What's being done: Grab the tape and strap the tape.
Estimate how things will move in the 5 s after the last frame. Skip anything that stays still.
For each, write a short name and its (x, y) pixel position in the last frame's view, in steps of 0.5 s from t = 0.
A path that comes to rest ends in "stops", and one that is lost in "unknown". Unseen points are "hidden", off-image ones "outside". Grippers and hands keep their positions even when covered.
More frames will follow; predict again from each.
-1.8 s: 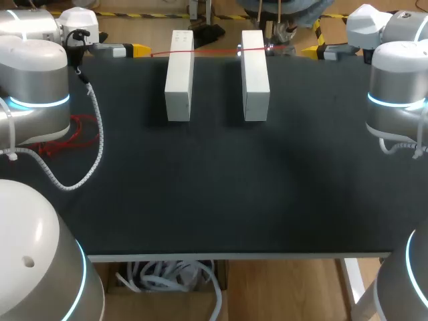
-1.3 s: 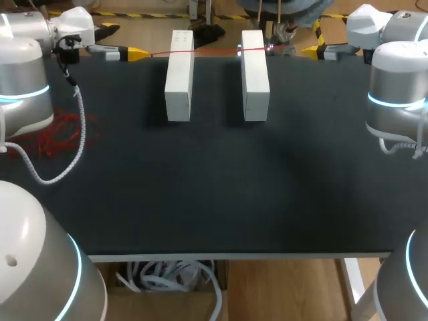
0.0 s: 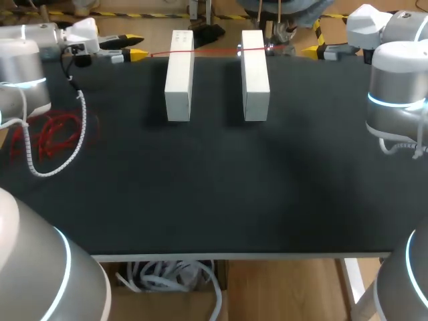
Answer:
robot's left gripper: (141, 45) (145, 48) (147, 52) (147, 54) (149, 54) (151, 54) (151, 55) (152, 55) (146, 42) (155, 34) (160, 30)

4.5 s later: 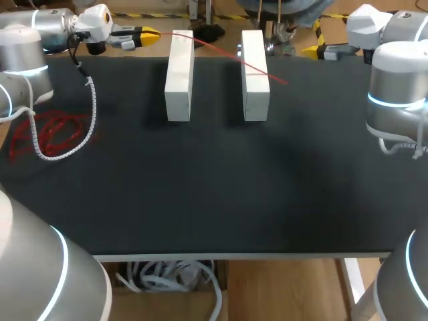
red zip tie: (223, 51) (226, 49) (229, 50) (233, 50) (232, 46) (228, 40) (224, 33) (221, 29) (220, 28) (221, 31) (221, 32)
robot's left gripper: (155, 34) (160, 30) (159, 34) (155, 44) (156, 49) (157, 51) (157, 51) (156, 51) (153, 50) stops

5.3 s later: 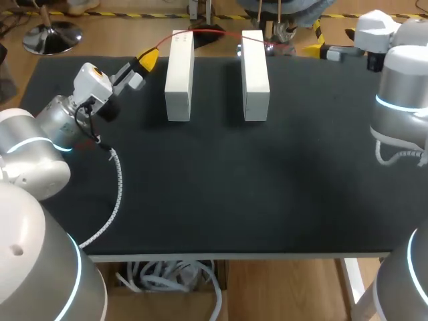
robot's right gripper: (327, 40) (328, 51) (314, 57) (307, 60) (308, 62) (307, 56) (300, 49) (293, 44) (295, 31) (294, 28) (290, 26)

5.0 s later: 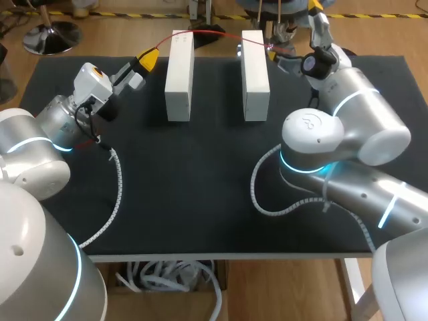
red zip tie: (221, 33) (221, 33) (221, 31) (221, 29) (221, 28) (221, 27) (221, 25) (222, 22) (224, 23) (227, 26) (227, 27)

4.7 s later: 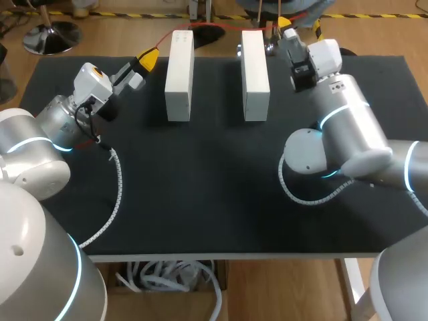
red zip tie: (227, 27) (227, 27) (228, 31) (228, 35) (229, 40) (231, 45) (233, 50) (234, 54) (234, 56) stops
robot's left gripper: (152, 52) (152, 52) (147, 41) (145, 33) (144, 29) (152, 23) (165, 22) (172, 21) stops
robot's right gripper: (283, 24) (283, 24) (283, 24) (283, 24) (283, 24) (283, 24) (283, 24) (283, 24) (283, 24) (280, 25) (268, 4)

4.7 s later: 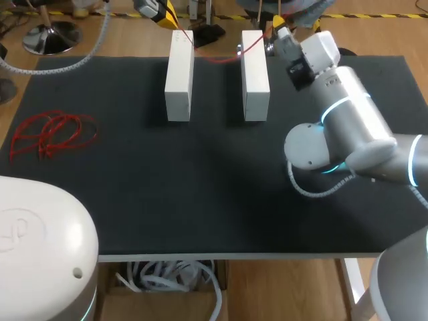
red zip tie: (234, 59) (233, 58) (232, 56) (229, 57) (224, 60) (221, 58) (222, 58) (223, 59) (223, 60) (223, 56) (223, 54)
robot's right gripper: (277, 20) outside outside outside outside outside outside outside outside outside outside

